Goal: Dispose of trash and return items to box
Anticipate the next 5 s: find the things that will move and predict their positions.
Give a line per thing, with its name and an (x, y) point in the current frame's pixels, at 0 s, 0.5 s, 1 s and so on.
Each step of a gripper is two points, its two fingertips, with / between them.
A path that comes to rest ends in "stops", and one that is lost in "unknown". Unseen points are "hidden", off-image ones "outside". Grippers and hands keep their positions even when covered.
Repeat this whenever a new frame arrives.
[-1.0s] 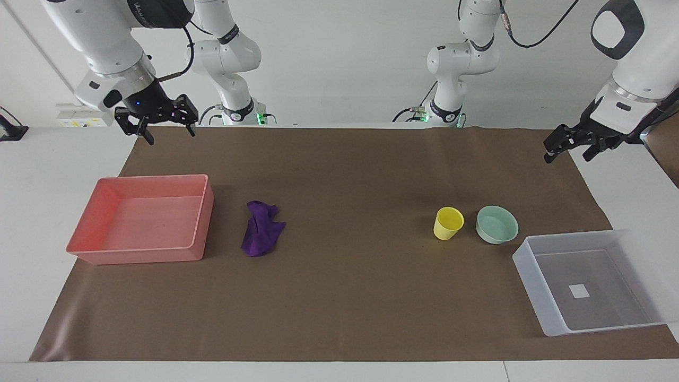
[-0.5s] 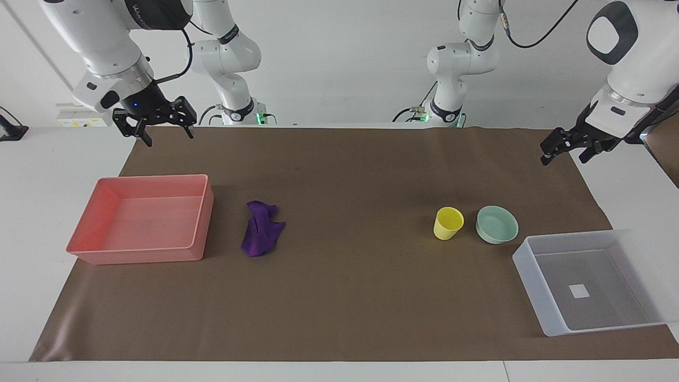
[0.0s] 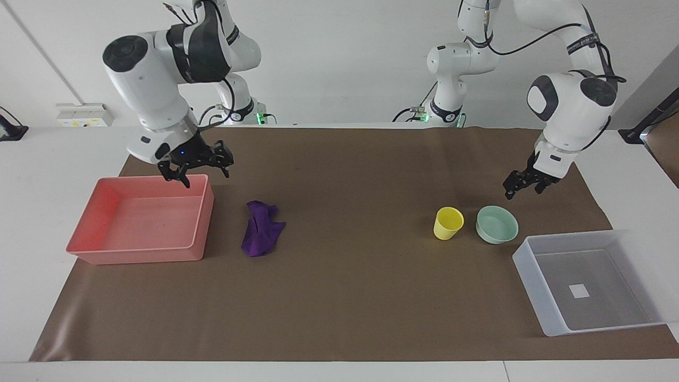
purple cloth: (262, 228) (262, 228) (261, 230) (250, 224) (214, 209) (161, 204) (157, 212) (164, 222) stops
mint green bowl: (496, 224) (497, 224) (500, 226) (517, 224) (554, 212) (593, 264) (589, 289) (583, 293) stops
robot's left gripper: (511, 197)/(538, 192) (505, 218)/(530, 211) (509, 235)/(521, 229) (519, 221)/(520, 220) (558, 194)/(559, 194) (606, 264)/(607, 263) (597, 285)/(600, 282) (591, 286)/(611, 271) (534, 233)/(564, 224) (459, 210)/(488, 208) (456, 216)/(468, 214)
robot's right gripper: (188, 184)/(224, 174) (240, 230)/(271, 221) (256, 238)/(274, 233) (261, 237)/(265, 236) (218, 221)/(222, 220) (149, 212)/(154, 212) (146, 216)/(154, 215) (142, 214)/(174, 209) (175, 206)/(209, 203) (157, 169)/(194, 166) (153, 147)/(192, 139)

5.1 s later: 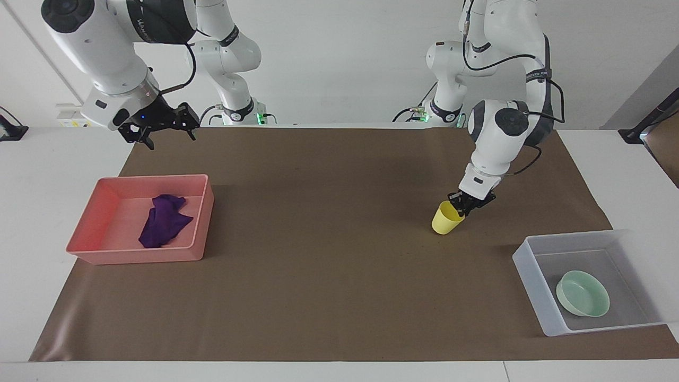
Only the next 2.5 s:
yellow cup: (448, 218) (447, 223) (530, 238) (602, 273) (598, 292) (597, 293)
robot's left gripper: (459, 216)/(465, 215) (459, 218)/(460, 218) (546, 219)/(547, 219) (626, 267)/(626, 266) (606, 281)/(610, 278) (584, 249)/(606, 236)

